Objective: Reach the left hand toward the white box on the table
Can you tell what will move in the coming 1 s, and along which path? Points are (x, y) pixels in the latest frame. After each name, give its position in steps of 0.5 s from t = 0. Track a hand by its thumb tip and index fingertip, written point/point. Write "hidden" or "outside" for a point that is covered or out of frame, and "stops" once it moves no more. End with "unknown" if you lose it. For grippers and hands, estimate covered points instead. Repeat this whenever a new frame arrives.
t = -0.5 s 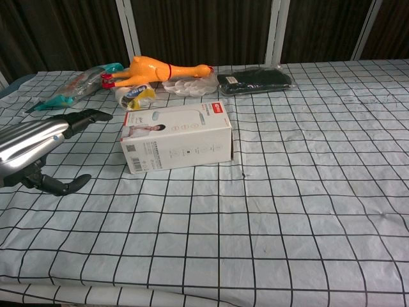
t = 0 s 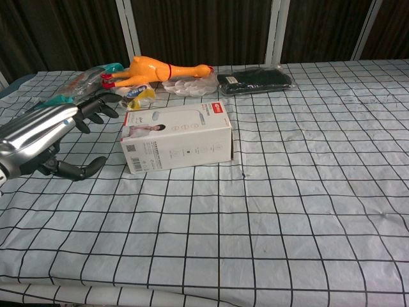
five-fingered robot hand: (105, 158)/(122, 98) (125, 165)/(151, 135) (128, 161)/(153, 129)

